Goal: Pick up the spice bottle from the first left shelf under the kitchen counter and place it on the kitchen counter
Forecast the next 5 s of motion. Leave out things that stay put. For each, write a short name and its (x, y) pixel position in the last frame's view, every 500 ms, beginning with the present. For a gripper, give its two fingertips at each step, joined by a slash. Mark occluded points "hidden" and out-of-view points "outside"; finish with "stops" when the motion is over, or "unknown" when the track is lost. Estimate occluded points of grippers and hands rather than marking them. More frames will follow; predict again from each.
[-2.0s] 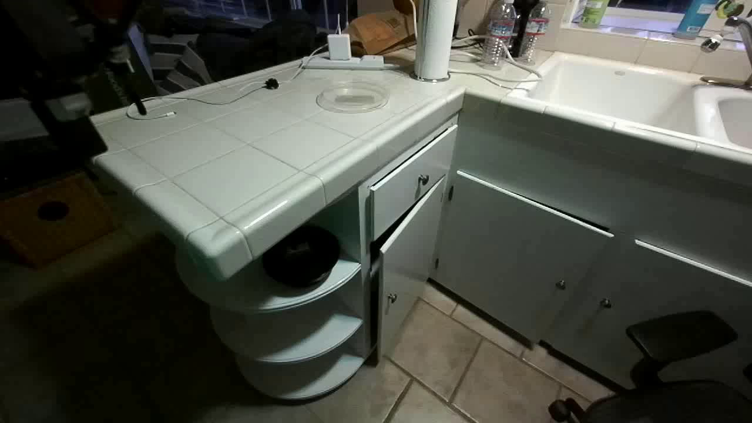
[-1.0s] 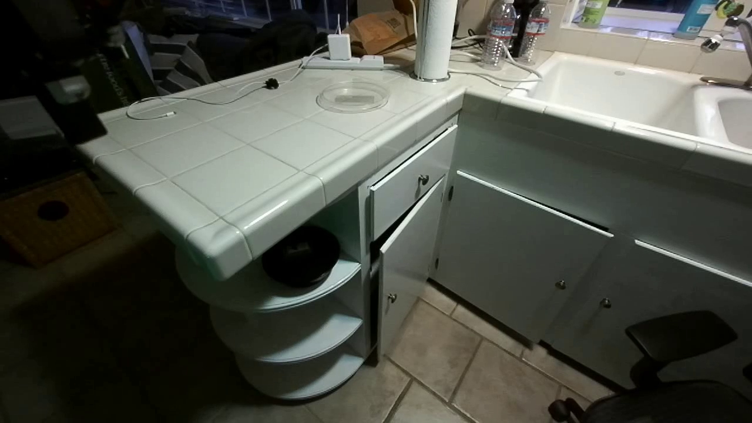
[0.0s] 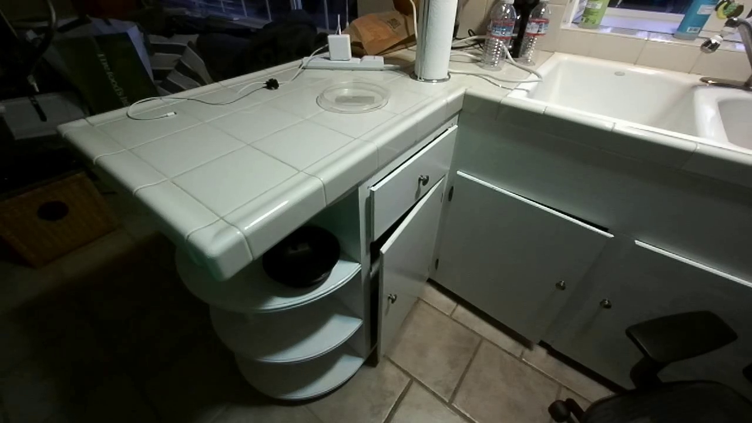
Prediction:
black robot gripper: (45, 120)/(5, 132) (45, 120)/(3, 135) (32, 131)/(1, 148) outside (23, 229)/(0, 237) (52, 217)/(23, 226) (65, 212)/(32, 221) (65, 212)/(30, 221) (78, 216)/(46, 221) (103, 222)/(76, 223) (127, 223)/(110, 221)

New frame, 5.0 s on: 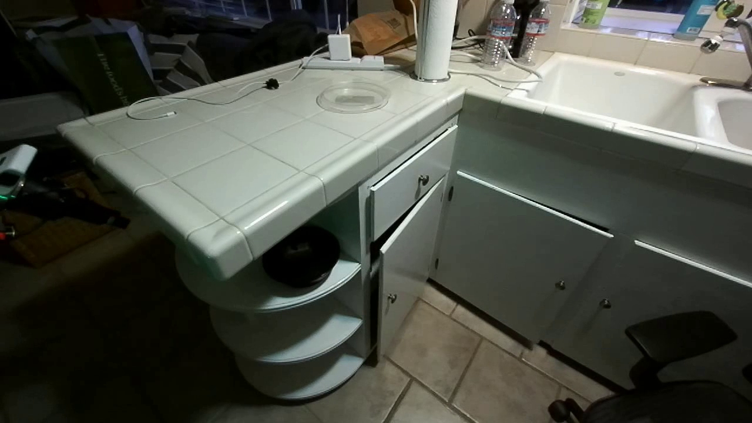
black robot gripper: (127, 223)/(110, 221) (141, 224)/(127, 222) (143, 223)/(132, 220) (170, 224)/(160, 219) (183, 223)/(174, 215) (191, 221)/(182, 211) (198, 220)/(183, 207) (202, 221)/(183, 208) (205, 223)/(184, 209) (203, 223)/(183, 209) (196, 223)/(177, 208)

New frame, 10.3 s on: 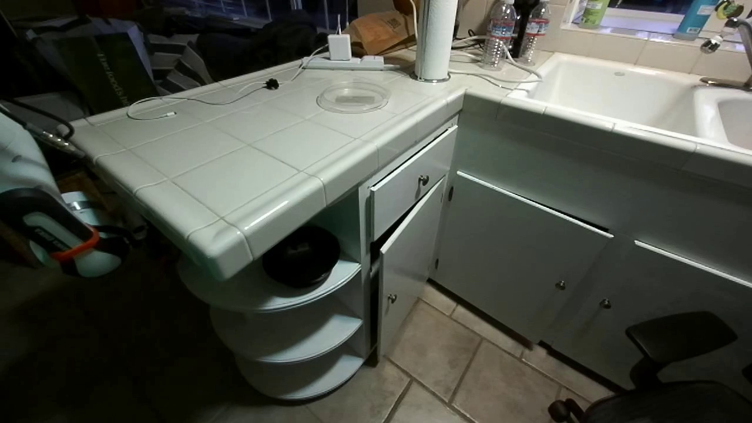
black robot gripper: (200, 221)/(179, 206) (202, 221)/(180, 207) (203, 222)/(181, 207) (203, 222)/(181, 208) (199, 221)/(179, 206) (195, 220)/(176, 205) (187, 220)/(170, 203) (184, 233)/(171, 213) (183, 242)/(172, 221) (176, 242)/(164, 221) (170, 241)/(157, 220)

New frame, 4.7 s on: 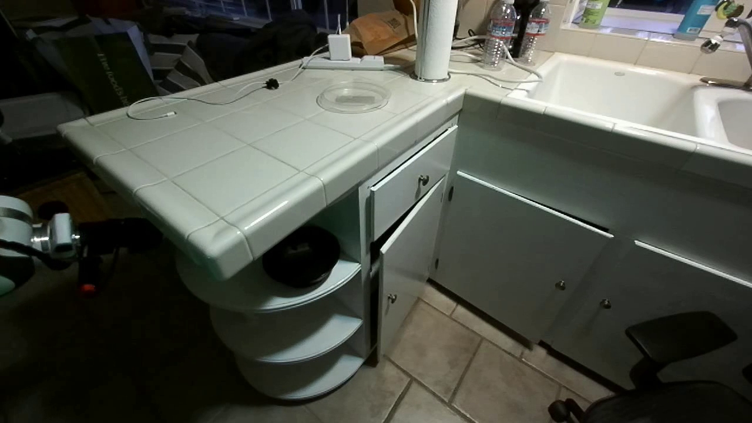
spice bottle with black cap: hidden hidden hidden hidden hidden hidden hidden hidden hidden (122, 241) (51, 229)
black robot gripper: (170, 241)/(159, 220) (169, 242)/(156, 221) (168, 243)/(154, 222) (179, 246)/(167, 224) (190, 245)/(177, 225) (197, 243)/(183, 224) (198, 239)/(186, 225) (190, 236)/(182, 225) (164, 239)/(156, 225) (129, 239)/(122, 222) (60, 226)/(54, 208)

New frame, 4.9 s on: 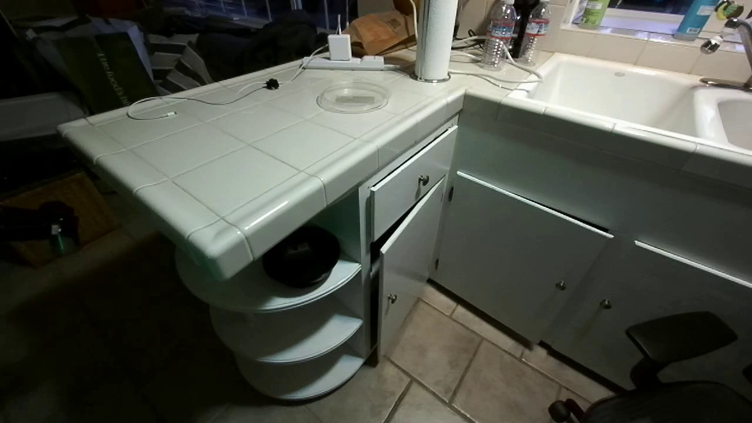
spice bottle with black cap: (59, 234) (5, 199) (19, 107) (19, 98) (43, 99) (79, 103) (103, 113) (127, 124) (139, 129) (135, 127) (133, 126)
black robot gripper: (68, 230)/(62, 213) (11, 196)/(4, 181) (15, 98)/(20, 87) (13, 89)/(20, 78) (37, 90)/(45, 78) (75, 95)/(82, 83) (101, 109)/(105, 94) (127, 122)/(127, 105) (135, 131)/(137, 107) (101, 117)/(112, 93) (66, 107)/(78, 84)

